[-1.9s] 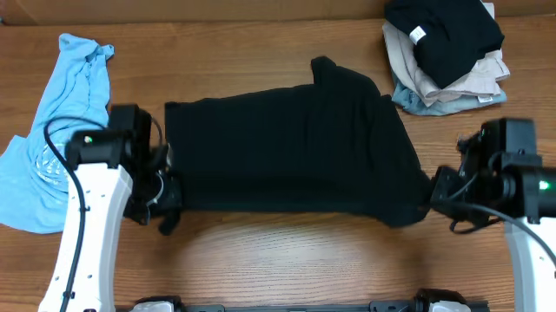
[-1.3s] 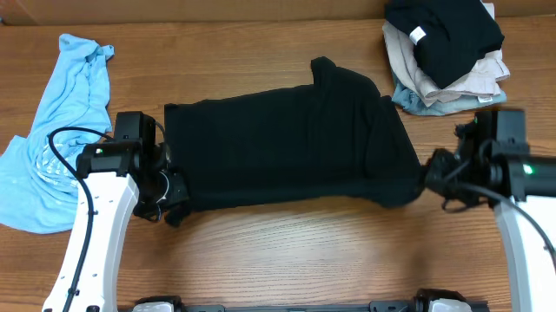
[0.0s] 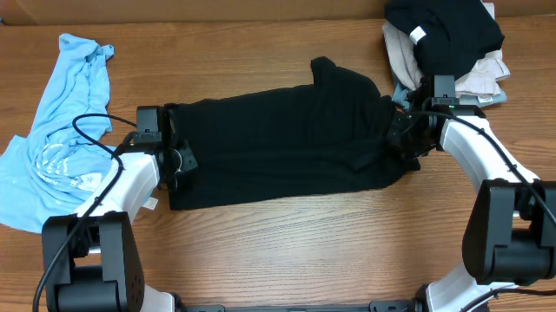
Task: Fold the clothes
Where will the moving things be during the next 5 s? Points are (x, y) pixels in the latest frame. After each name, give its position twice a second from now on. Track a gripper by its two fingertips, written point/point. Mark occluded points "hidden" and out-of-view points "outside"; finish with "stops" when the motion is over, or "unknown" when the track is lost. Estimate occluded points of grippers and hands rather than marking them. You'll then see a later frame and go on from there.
black t-shirt: (292, 141) (292, 141) (292, 141) (292, 141) (292, 141) (292, 141) (292, 141) (287, 165) (285, 174) stops
robot's left gripper: (181, 165)/(187, 162) (150, 137)/(190, 122) (147, 162)/(192, 148) (173, 207)/(211, 188) (177, 221)/(207, 198) (182, 210)/(193, 200) (188, 206)/(188, 206) (175, 233)/(175, 232) (166, 246)/(181, 234) (152, 221)/(190, 200) (125, 119)/(170, 110)
robot's right gripper: (386, 138)/(390, 140) (384, 107)/(415, 120) (385, 130)/(418, 145) (373, 168)/(400, 182) (378, 170)/(400, 185) (382, 168)/(395, 178) (389, 180)/(391, 182) (398, 212)/(398, 213) (397, 203)/(420, 224) (388, 166)/(429, 185) (347, 87)/(390, 91)

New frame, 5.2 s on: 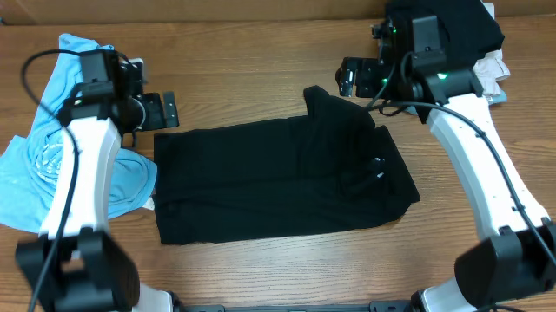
black t-shirt: (285, 174) (285, 174) (285, 174) (285, 174) (285, 174) (285, 174) (285, 174) (285, 174) (285, 178) (285, 182) (287, 188)
robot's left gripper: (136, 118)/(177, 112) (156, 132)/(182, 127) (163, 140)/(180, 133) (172, 137)/(172, 137) (172, 138)/(172, 138) (172, 138)/(172, 138) (172, 138)/(172, 138) (172, 138)/(172, 138) (167, 142)/(167, 142) (159, 155)/(160, 155) (157, 168)/(158, 168)
robot's right gripper: (337, 76)/(378, 78) (333, 78)/(369, 78) (323, 85)/(356, 85) (314, 81)/(344, 80) (321, 86)/(346, 85) (321, 93)/(344, 92) (317, 105)/(339, 101) (329, 102)/(329, 101) (339, 80)/(339, 80) (356, 115)/(356, 115) (368, 120)/(368, 120)

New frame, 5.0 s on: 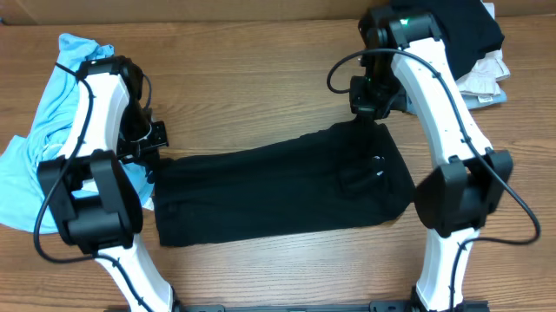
black t-shirt: (287, 188) (287, 193) (287, 193) (287, 193) (287, 193) (287, 193) (286, 193) (286, 193) (275, 191) (266, 188) (270, 185)
robot's left gripper: (157, 168)/(158, 168) (174, 198)/(174, 198) (173, 209)/(183, 207) (158, 212)/(199, 202) (151, 165)/(194, 154) (156, 204)/(196, 188) (149, 207)/(186, 190) (158, 210)/(179, 201) (169, 206)/(170, 206) (150, 160)/(151, 160) (181, 162)/(182, 162)
robot's right gripper: (368, 120)/(368, 120) (372, 168)/(372, 168) (373, 178)/(382, 180) (368, 166)/(388, 169) (355, 151)/(381, 152) (348, 154)/(374, 154) (347, 154)/(373, 154) (347, 153)/(373, 154) (346, 153)/(372, 154) (338, 153)/(363, 155) (336, 152)/(361, 154)

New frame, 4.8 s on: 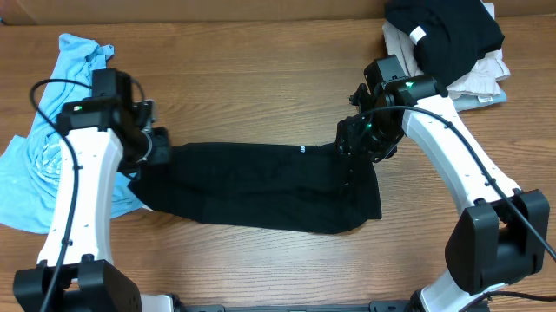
black t-shirt: (263, 185) (281, 185) (290, 185) (293, 186) stops
robot's left gripper: (163, 162)/(164, 161) (203, 167)/(204, 166) (230, 161)/(231, 161) (237, 156)/(238, 156) (241, 156)/(274, 158) (226, 157)/(260, 163) (227, 189)/(227, 189) (233, 182)/(233, 182) (263, 187)/(263, 187) (267, 194)/(267, 194) (236, 186)/(255, 191)

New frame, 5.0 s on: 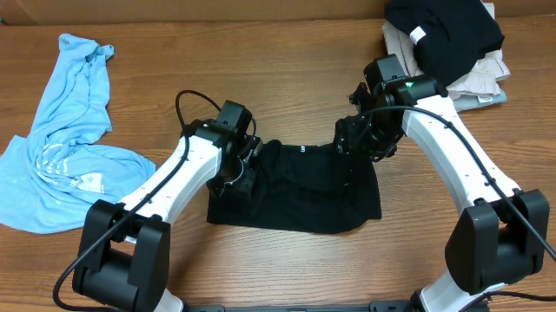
black t-shirt: (296, 186) (296, 186) (296, 186) (296, 186) (296, 186) (296, 186) (296, 186) (295, 187) (289, 188) (289, 188) (327, 180)
robot's left gripper: (236, 186)/(255, 191) (237, 199)/(242, 200) (251, 179)/(251, 179) (288, 202)/(309, 213) (265, 190)/(302, 207) (233, 176)/(272, 186) (214, 168)/(255, 176) (153, 168)/(195, 162) (145, 170)/(187, 161) stops
robot's right gripper: (334, 151)/(362, 153) (334, 150)/(362, 152) (337, 149)/(359, 151) (367, 125)/(393, 131) (383, 131)/(415, 142) (370, 156)/(399, 166) (356, 170)/(381, 179) (352, 172)/(369, 180) (340, 178)/(352, 185) (346, 178)/(346, 178) (392, 161)/(392, 161)

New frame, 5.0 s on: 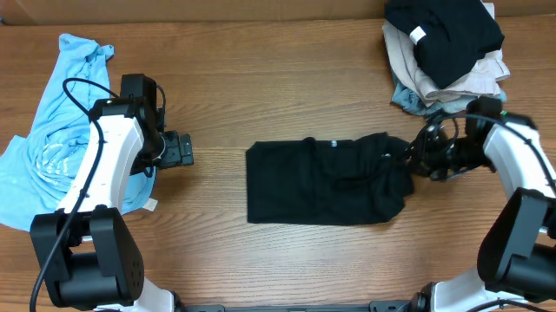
black t-shirt: (327, 180) (332, 174) (308, 180) (300, 177) (292, 178) (288, 178) (288, 178) (288, 178) (288, 174) (282, 181) (277, 188)
robot's right gripper: (392, 161)/(392, 161) (350, 140)/(351, 140) (259, 171)/(265, 170) (250, 185)/(253, 184) (244, 168)/(247, 167) (217, 204)/(234, 195) (260, 141)/(304, 132) (312, 140)/(342, 140) (313, 128)/(313, 128) (303, 145)/(332, 143) (282, 180)/(283, 180)

